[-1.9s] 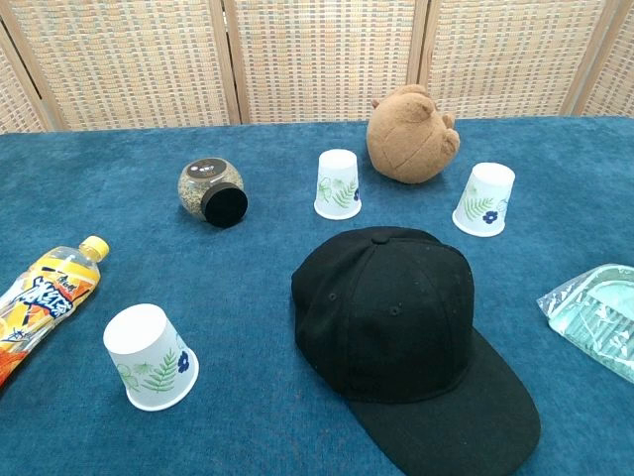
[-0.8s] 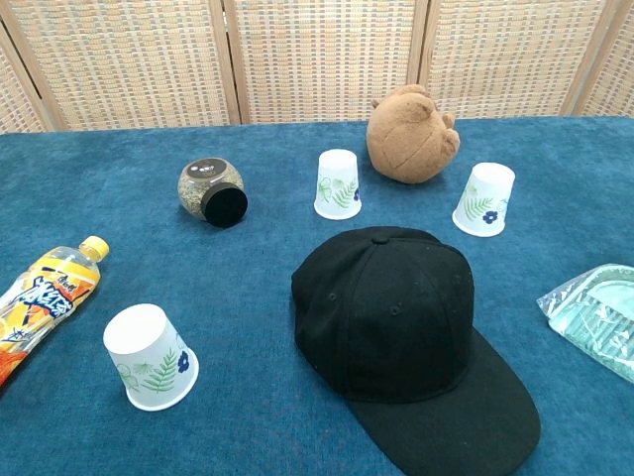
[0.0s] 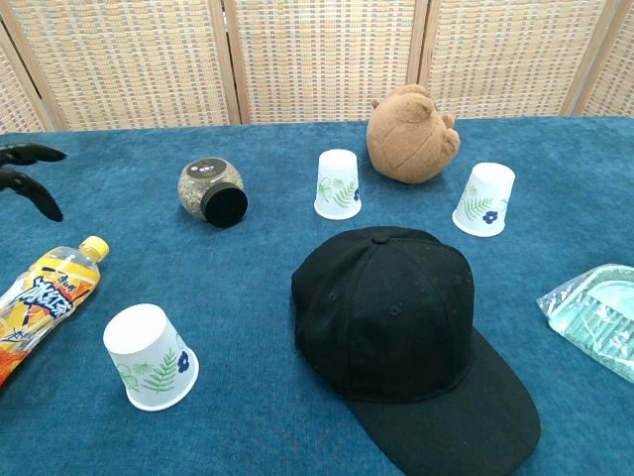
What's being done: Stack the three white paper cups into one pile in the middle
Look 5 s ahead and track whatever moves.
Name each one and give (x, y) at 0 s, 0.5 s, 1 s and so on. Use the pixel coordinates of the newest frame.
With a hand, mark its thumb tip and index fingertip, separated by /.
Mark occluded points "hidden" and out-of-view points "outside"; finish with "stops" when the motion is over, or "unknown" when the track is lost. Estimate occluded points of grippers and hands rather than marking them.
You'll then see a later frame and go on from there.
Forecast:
white paper cup with floral print: (152, 357) (152, 357) (152, 357) (158, 331) (187, 226) (252, 158) (309, 142) (339, 141) (338, 174) stops
left robot hand: (0, 297)/(59, 219) (54, 345)/(123, 262) (108, 368)/(161, 300) (126, 341)/(160, 285) (159, 231)/(184, 178) (231, 162)/(248, 115) (294, 146)/(306, 103) (327, 144)/(337, 103) (317, 154)/(341, 86) (177, 172)/(212, 78) (0, 248)/(46, 163)

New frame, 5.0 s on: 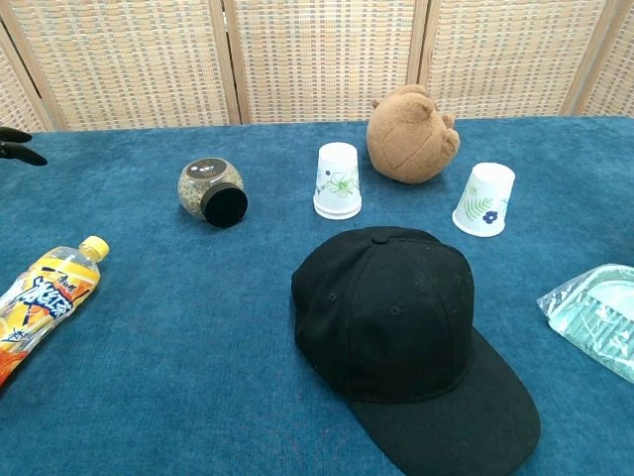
white paper cup with floral print: (484, 199) (484, 199) (484, 199) (484, 199) (486, 196) (492, 180) (477, 138) (428, 94) (386, 113) (366, 129) (351, 138)
left robot hand: (0, 248)/(46, 163) (0, 245)/(36, 158) (0, 248)/(32, 161) (0, 249)/(34, 162) (0, 252)/(39, 166) (0, 248)/(38, 160) (0, 242)/(36, 154) (0, 236)/(31, 148) (0, 232)/(24, 144) (0, 238)/(29, 150) (0, 241)/(31, 154)
right robot hand: outside (570, 164)/(540, 87) (498, 188)/(470, 136) (513, 196)/(490, 153) (509, 199)/(489, 160) (515, 180)/(501, 141) (503, 138)/(493, 95) (454, 96)/(446, 47) (409, 114)/(401, 70) (386, 129)/(379, 88) (369, 138)/(362, 98)

